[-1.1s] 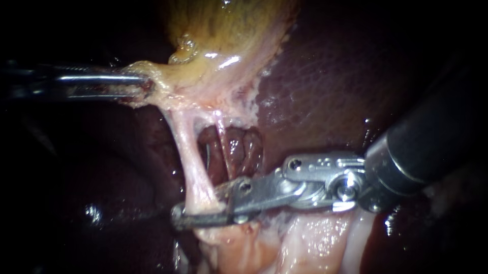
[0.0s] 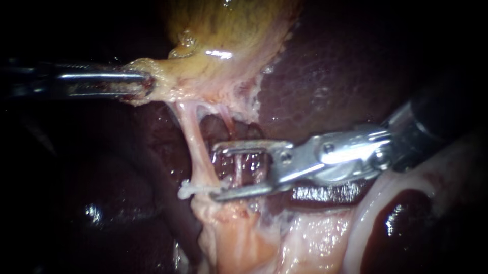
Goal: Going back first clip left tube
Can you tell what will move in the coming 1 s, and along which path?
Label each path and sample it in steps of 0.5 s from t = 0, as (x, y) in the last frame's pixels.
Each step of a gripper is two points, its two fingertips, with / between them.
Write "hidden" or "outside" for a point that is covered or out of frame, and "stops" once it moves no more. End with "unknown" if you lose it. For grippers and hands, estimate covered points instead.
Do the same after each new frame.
yellow gallbladder with attached tubes: (221, 55) (222, 55) (231, 54)
left gripper: (153, 78)/(149, 96) (156, 78)/(152, 95) (192, 83)/(188, 98)
right gripper: (214, 148)/(212, 196) (302, 119)/(303, 170) (304, 120)/(306, 171)

